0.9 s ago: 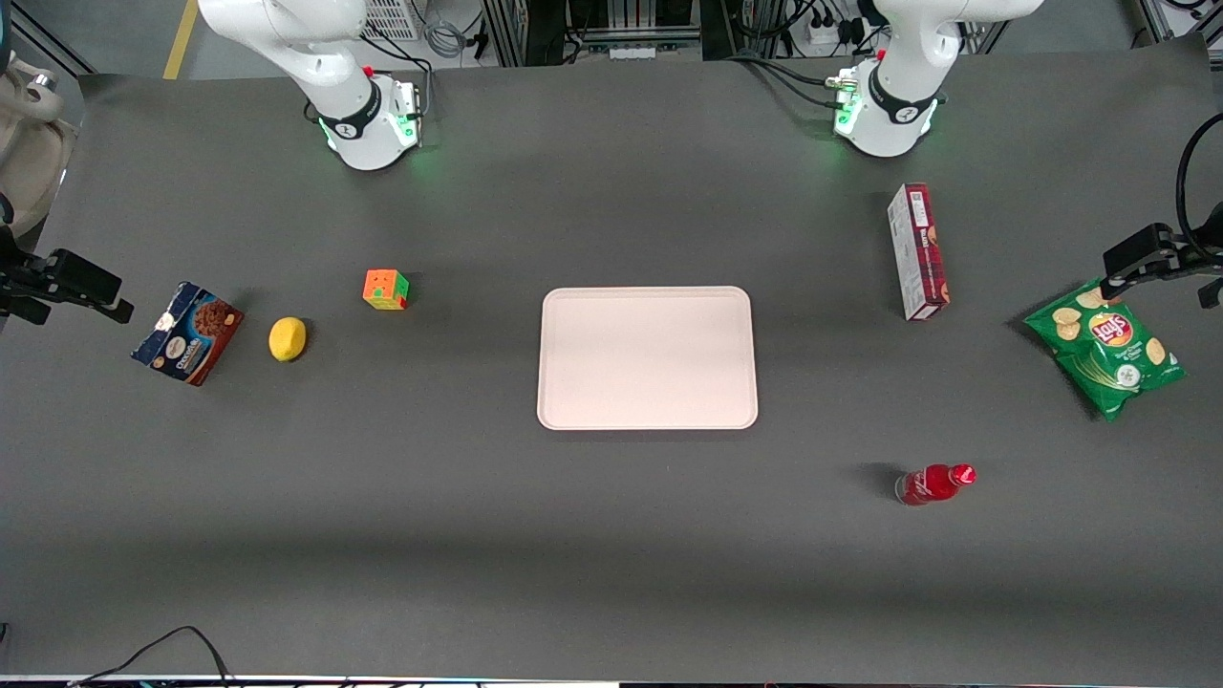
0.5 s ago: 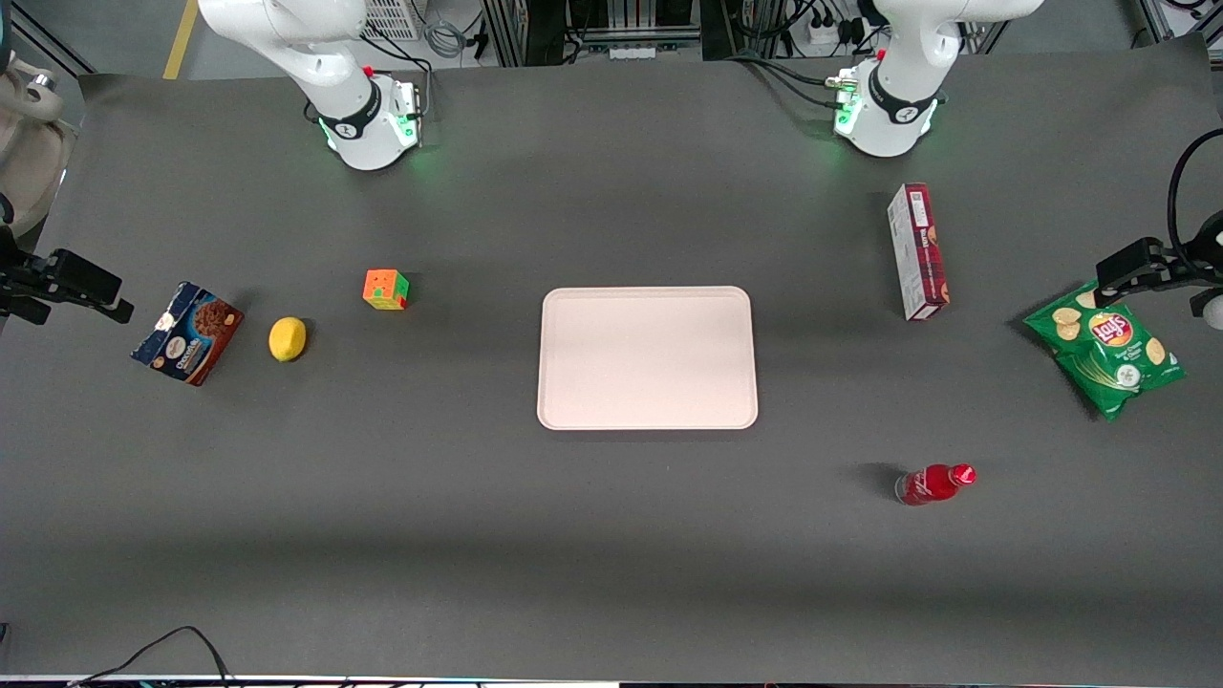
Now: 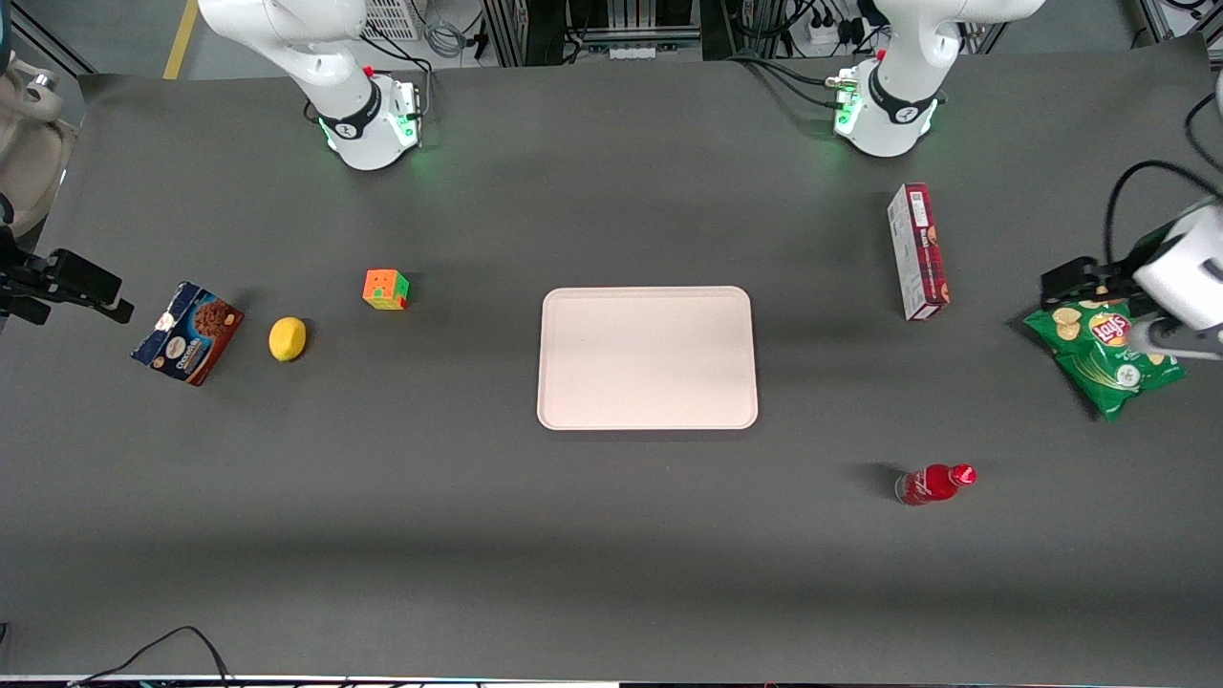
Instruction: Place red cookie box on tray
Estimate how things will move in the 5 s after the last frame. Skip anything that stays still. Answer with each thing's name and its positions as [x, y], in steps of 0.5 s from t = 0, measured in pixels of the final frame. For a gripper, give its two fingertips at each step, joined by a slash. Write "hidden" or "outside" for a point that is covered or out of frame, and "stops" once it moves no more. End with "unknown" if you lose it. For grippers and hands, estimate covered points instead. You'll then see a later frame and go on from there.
red cookie box: [917, 250] [917, 250] [917, 250] [917, 250] [917, 250] [917, 250] [918, 250] [924, 250] [924, 246] [900, 242] [805, 259]
gripper: [1049, 303]/[1130, 308] [991, 309]/[1059, 312] [970, 284]/[1029, 284] [934, 269]/[987, 270] [914, 258]/[963, 258] [906, 254]/[954, 252] [906, 257]/[944, 256] [908, 256]/[932, 255] [915, 251]/[932, 250] [927, 252]/[947, 251] [770, 241]/[792, 240]

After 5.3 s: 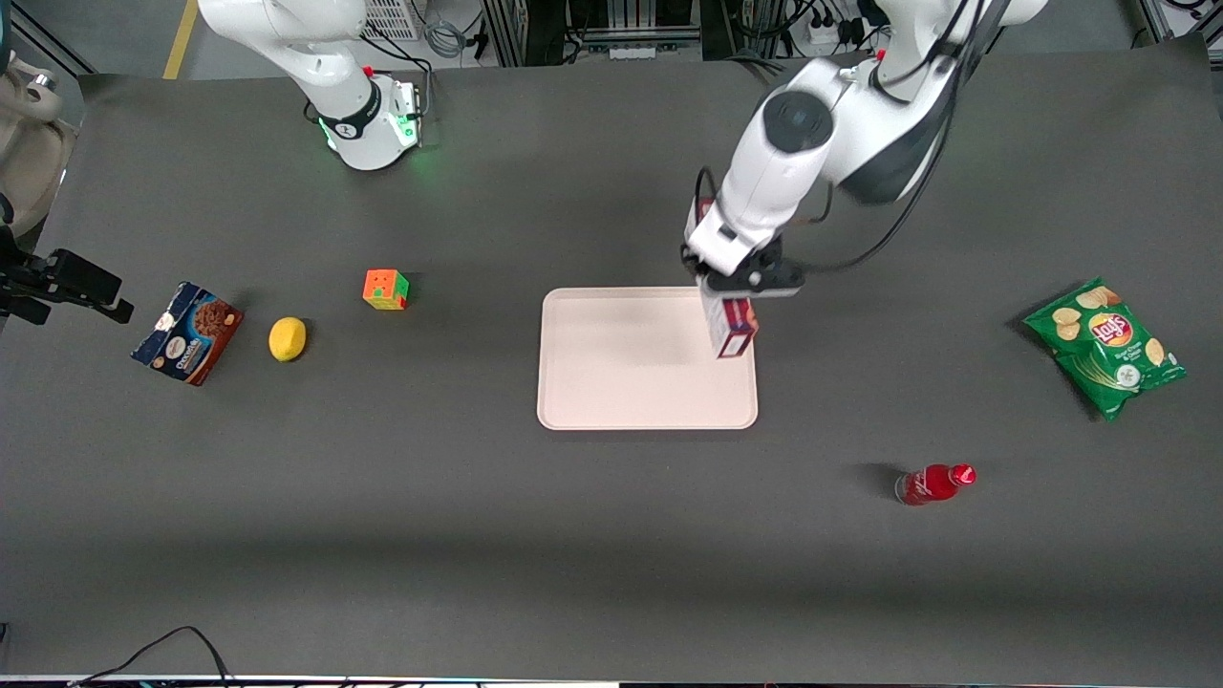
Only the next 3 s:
red cookie box: [722, 277] [713, 320] [716, 332] [720, 342] [724, 352] stops
gripper: [706, 280]/[726, 279] [696, 323]/[715, 323] [712, 353]/[730, 352] [698, 359]/[739, 357] [694, 367]/[745, 364] [729, 369]/[786, 366] [883, 358]/[949, 360]

